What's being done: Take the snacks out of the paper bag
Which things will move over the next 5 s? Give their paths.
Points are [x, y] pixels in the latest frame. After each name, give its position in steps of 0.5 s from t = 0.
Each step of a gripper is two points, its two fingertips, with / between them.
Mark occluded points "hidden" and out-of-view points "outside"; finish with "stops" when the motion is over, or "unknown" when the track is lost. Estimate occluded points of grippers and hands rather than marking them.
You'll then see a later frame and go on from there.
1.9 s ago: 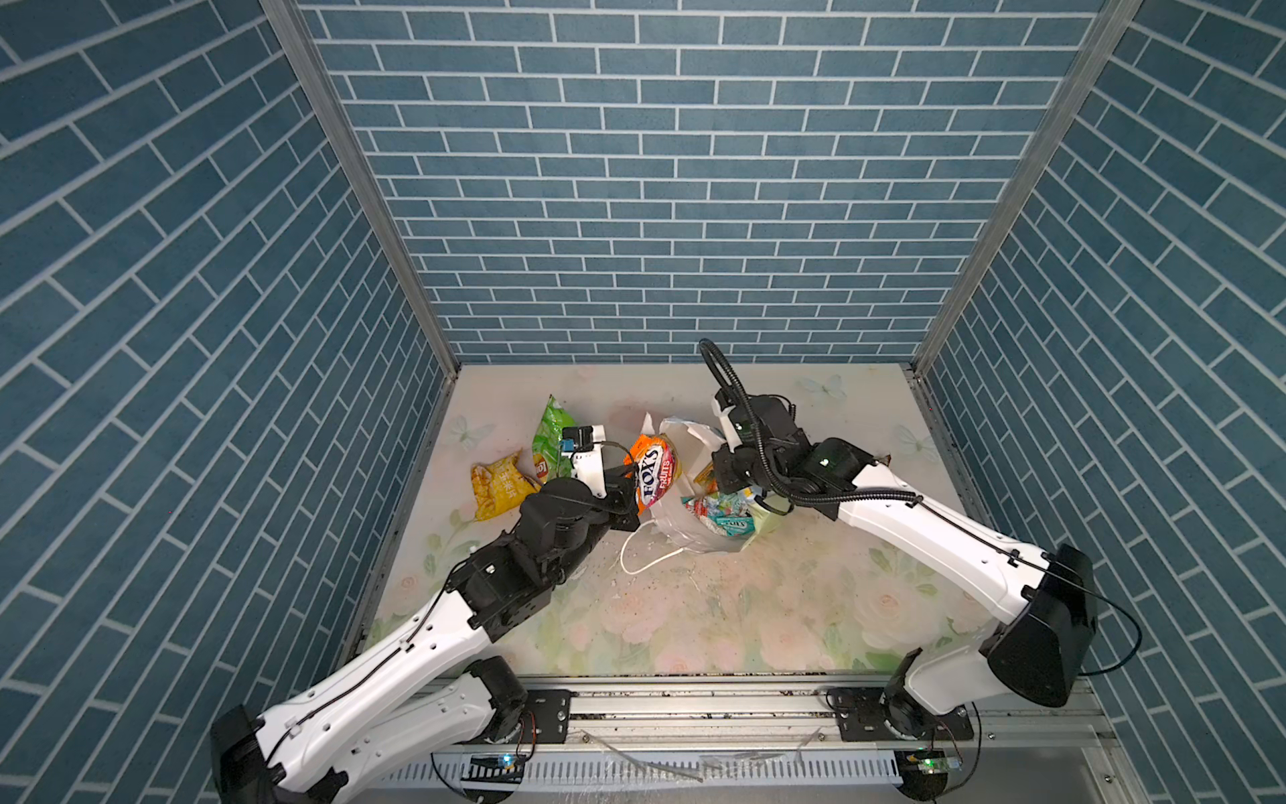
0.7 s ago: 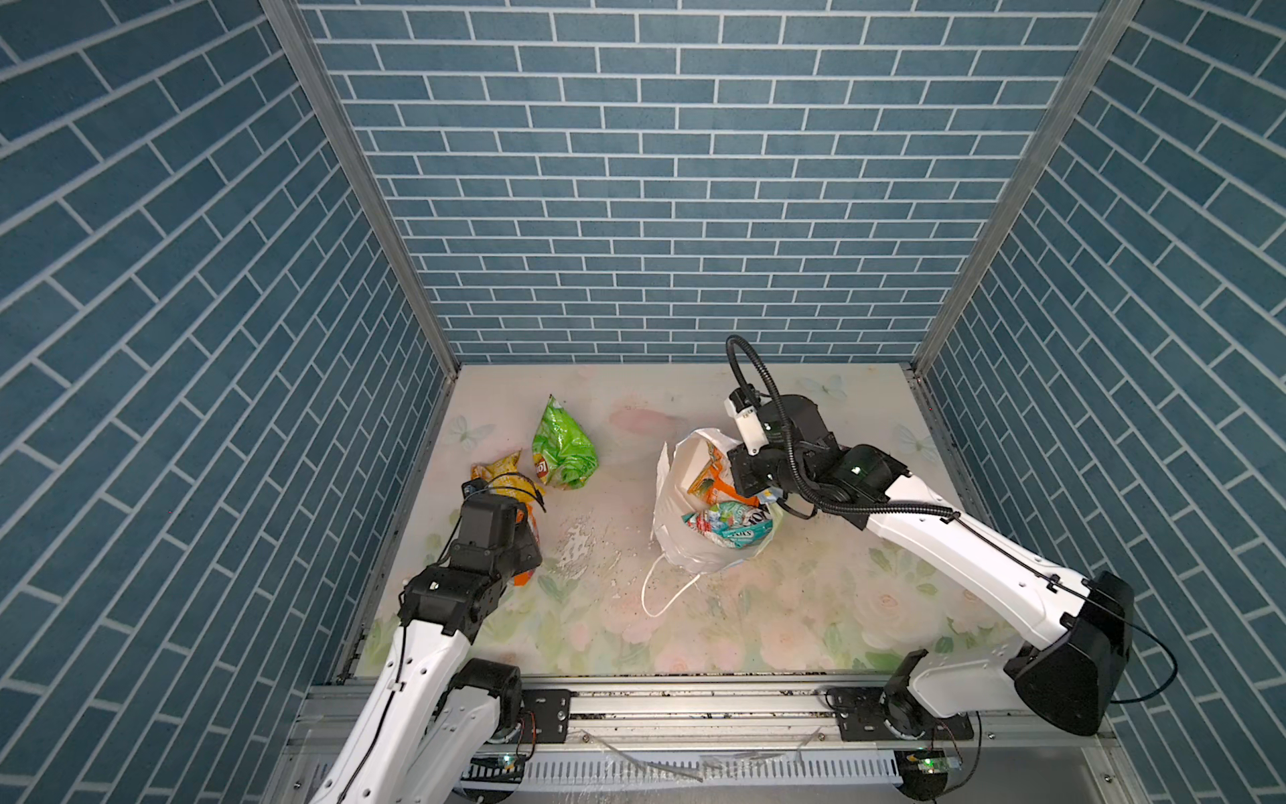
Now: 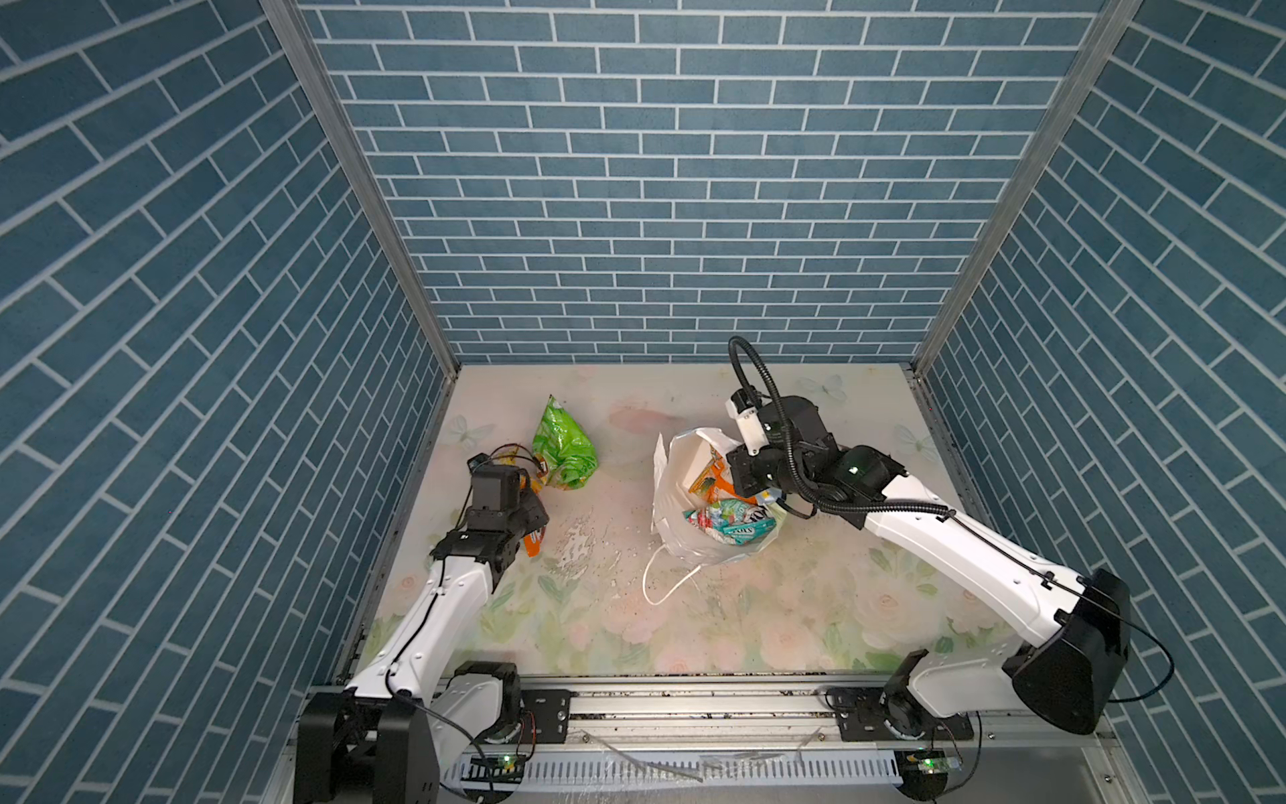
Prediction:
left gripper: [526, 503]/[547, 523] [557, 474]/[571, 503] [612, 497]/[603, 538] [667, 519]/[647, 562] [707, 519]/[685, 561] [715, 515]/[695, 557] [721, 512]/[704, 554] [729, 510]/[715, 549] [736, 516]/[721, 552] [729, 521]/[715, 555] [716, 522]/[705, 558]
right gripper: [733, 472]/[739, 478] [735, 470]/[742, 476] [737, 472]/[743, 478] [740, 475]/[746, 481] [743, 476]/[749, 482] [743, 476]/[749, 482] [744, 477]/[750, 483] [748, 478]/[754, 484] [748, 478]/[754, 484] [742, 488]/[748, 494] [735, 509]/[741, 515]

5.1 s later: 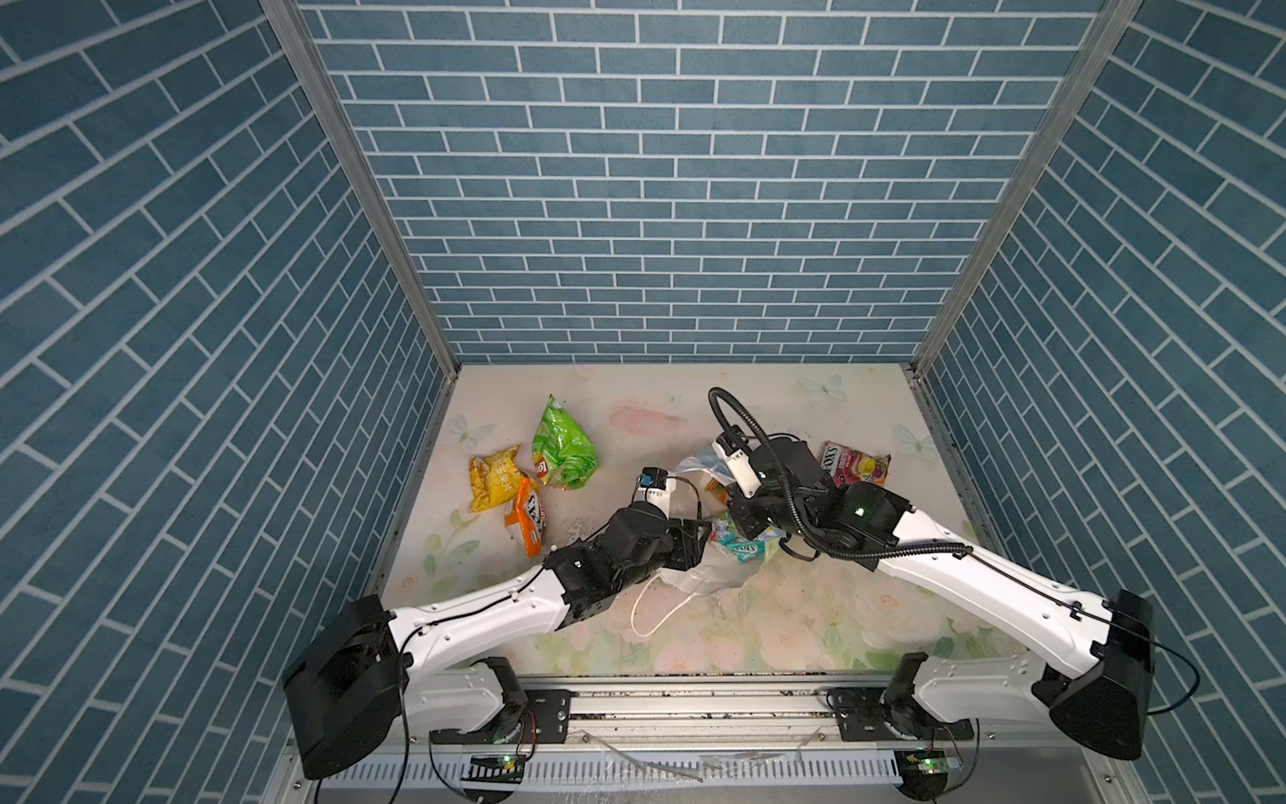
left gripper: [713, 523]/[703, 559] [709, 530]/[696, 568] [709, 539]/[691, 575] [717, 555]/[693, 589] [731, 557]/[709, 589] [737, 549]/[721, 585] [745, 545]/[731, 581] [750, 540]/[738, 576] [752, 537]/[742, 573] [754, 531]/[746, 563] [756, 524]/[749, 551]
right gripper: [733, 513]/[739, 519] [725, 523]/[731, 529] [713, 529]/[719, 535] [711, 527]/[717, 533] [715, 529]/[721, 535] [717, 529]/[723, 535] [721, 529]/[727, 535] [726, 527]/[732, 533] [730, 526]/[736, 532] stops

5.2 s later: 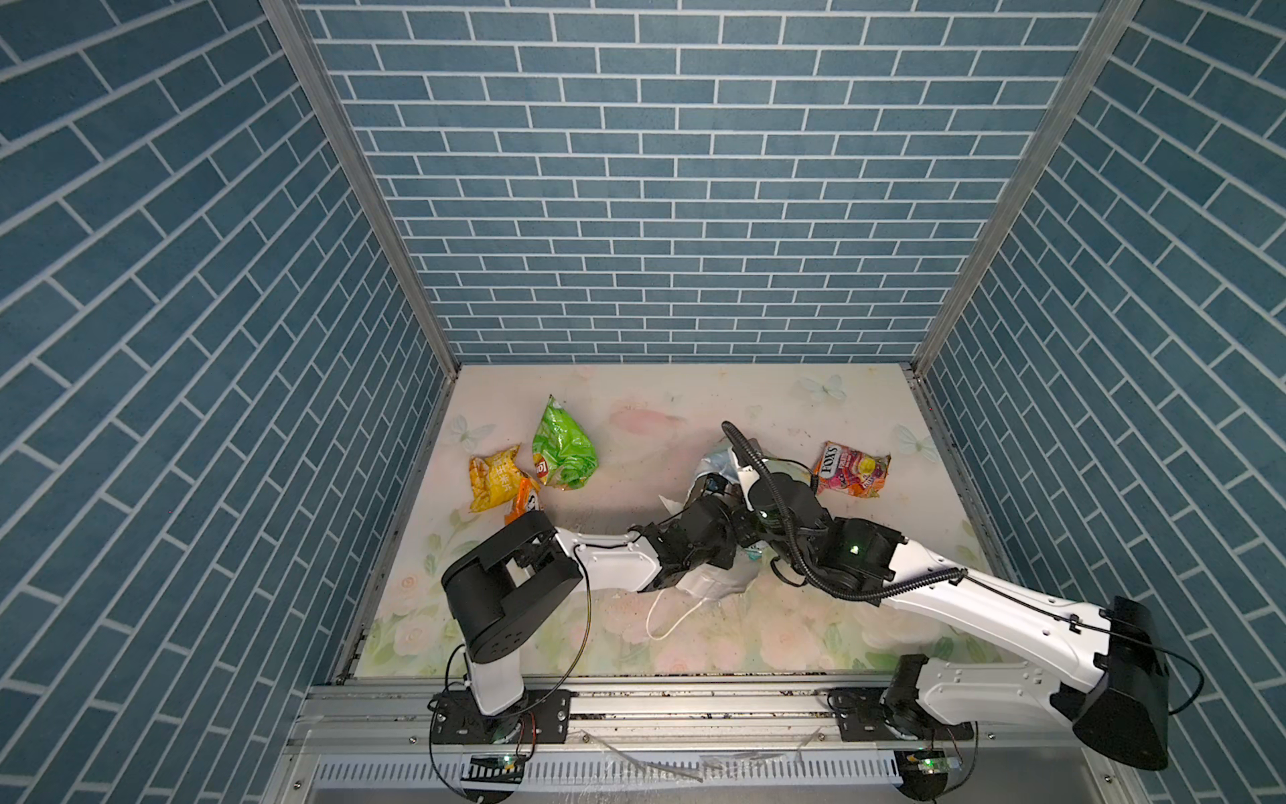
teal Fox's candy packet: [742, 539] [743, 537] hidden hidden hidden [735, 530] [727, 525] [717, 521] [709, 519] [699, 516] [690, 515]
left gripper: [756, 523]/[749, 547] [758, 523]/[756, 541] [759, 521]/[760, 534] [752, 521]/[754, 531] [739, 522]/[743, 532] [726, 523]/[730, 533] [713, 523]/[717, 533] [699, 524]/[703, 534] [687, 523]/[691, 533] [673, 521]/[677, 531] [661, 522]/[665, 532]

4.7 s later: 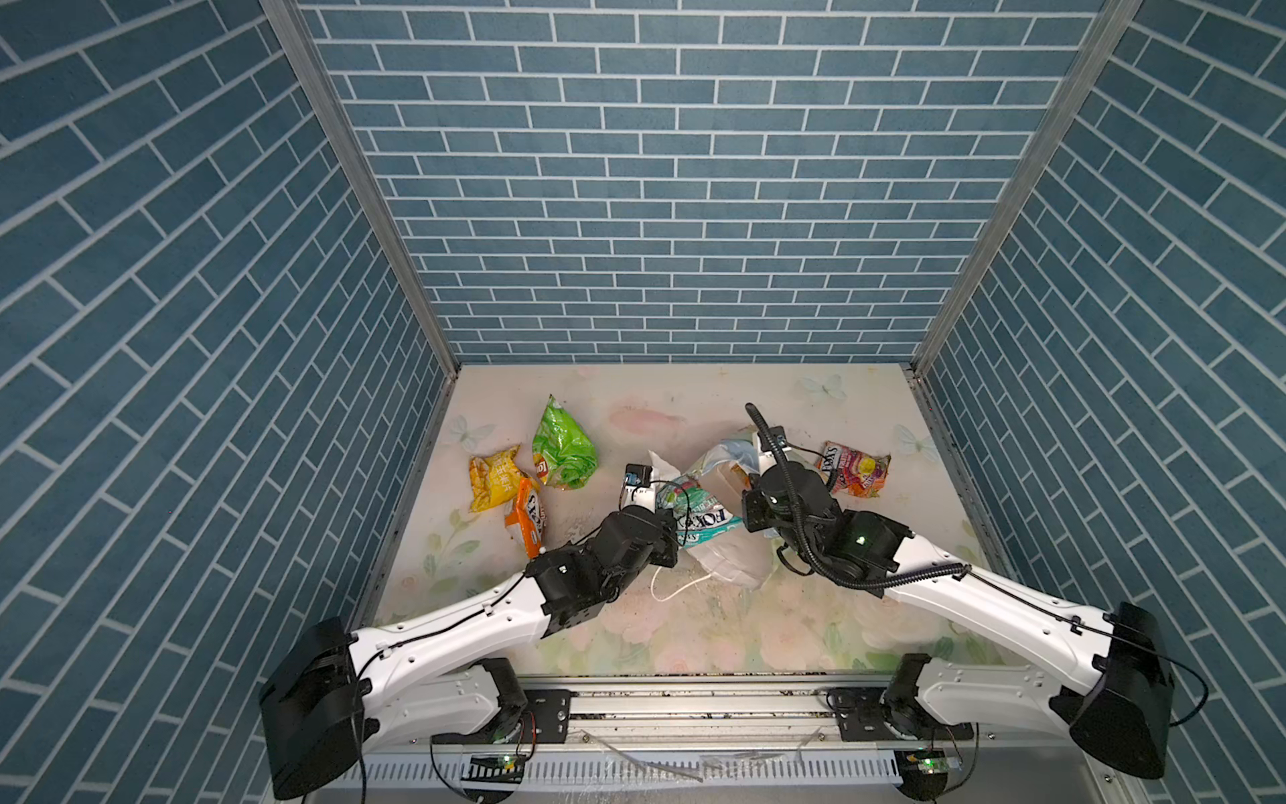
teal Fox's candy packet: [695, 515] [687, 515] [655, 513] [608, 511] [583, 509] [561, 513] [567, 543] [587, 551] stops
left gripper: [667, 521]/[671, 531] [657, 523]/[661, 533] [623, 523]/[629, 531] [576, 523]/[582, 531] [547, 523]/[555, 531] [522, 527]/[530, 535] [543, 543]/[551, 551] [565, 527]/[575, 555] [586, 512]/[589, 547] [603, 503]/[600, 543] [611, 504]/[606, 546]

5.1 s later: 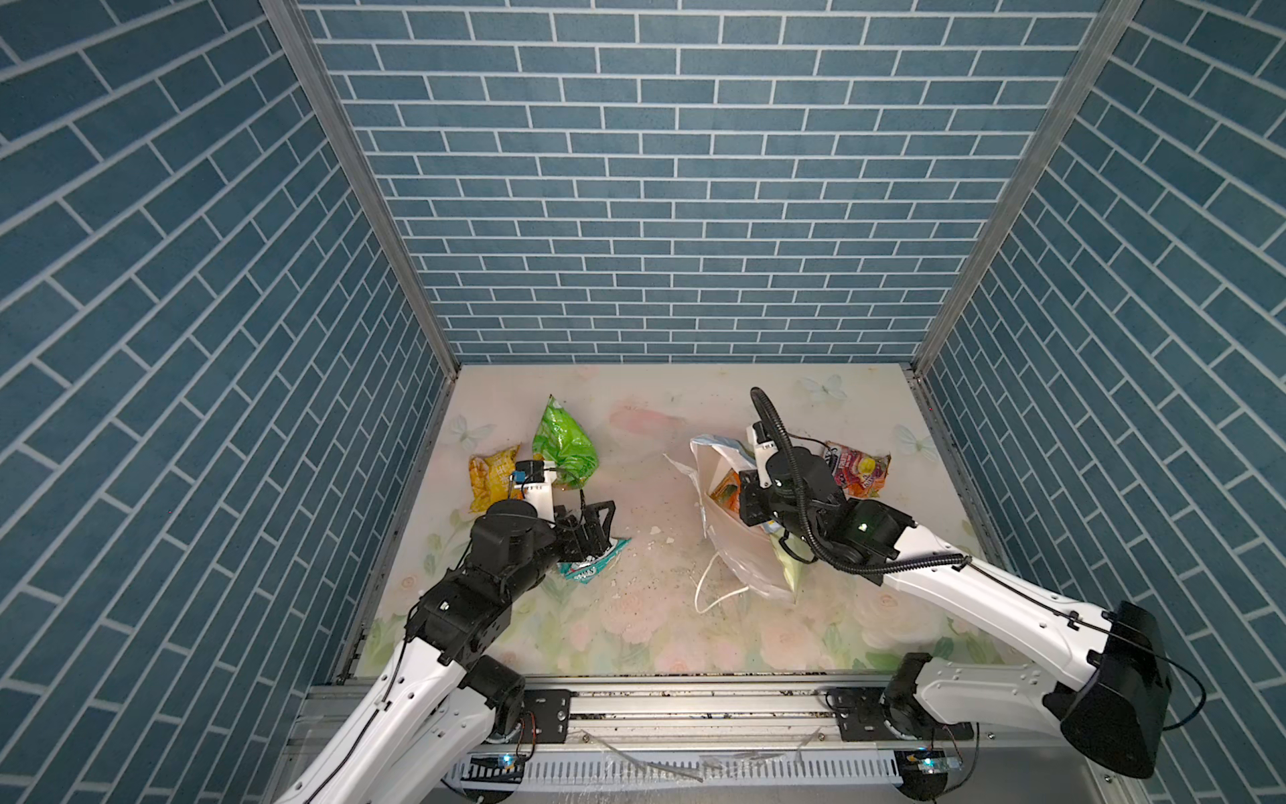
left gripper: [613, 505]/[607, 547] [627, 513]/[616, 560] [655, 522]/[635, 572] [699, 526]/[675, 576] [729, 523]/[705, 573] [739, 521]/[717, 569] [747, 522]/[726, 567] [753, 525]/[733, 568] [759, 527]/[741, 568] [765, 528]/[749, 568] [770, 530]/[754, 570]

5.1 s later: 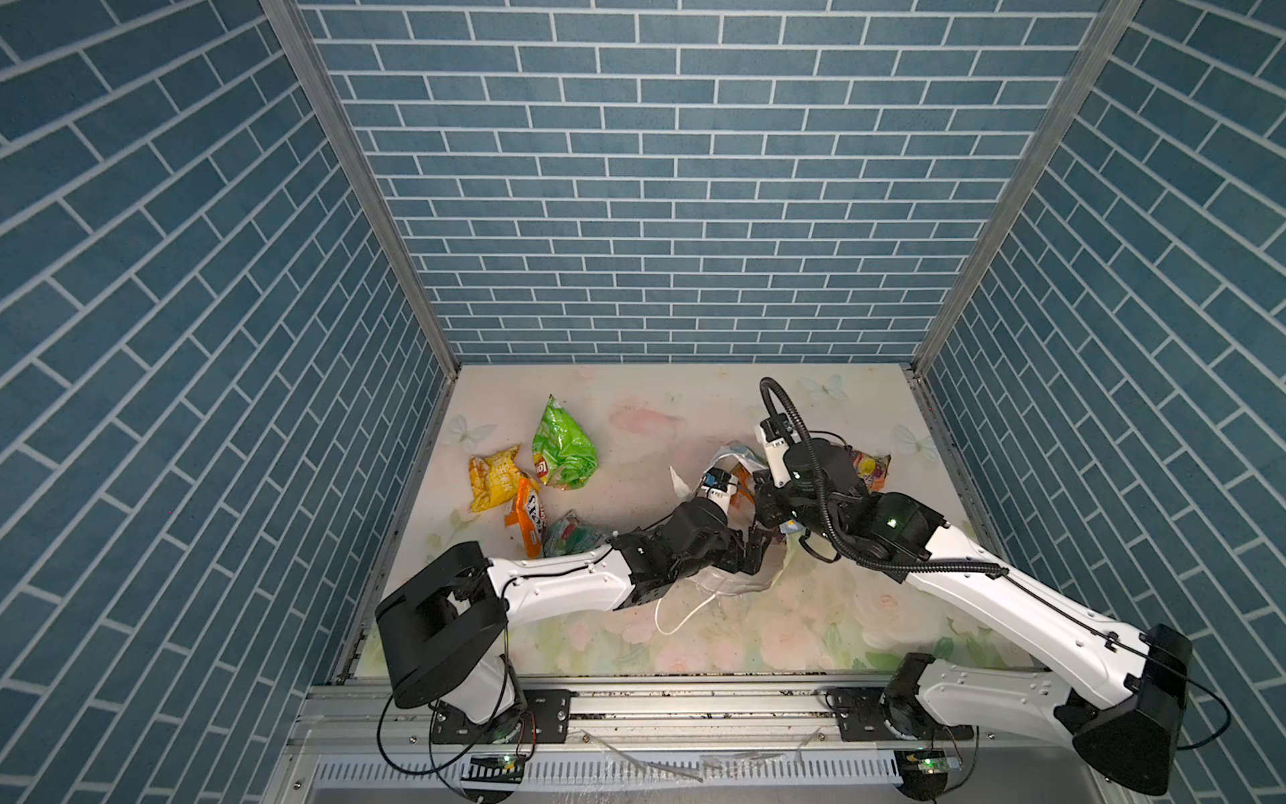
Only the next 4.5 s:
left gripper: [772, 531]/[756, 571] [776, 527]/[762, 564] [778, 520]/[768, 556] [778, 512]/[770, 548] [779, 508]/[772, 544] [780, 504]/[774, 540] [783, 501]/[777, 534] [779, 497]/[775, 524] [771, 498]/[771, 516] [757, 498]/[760, 511]

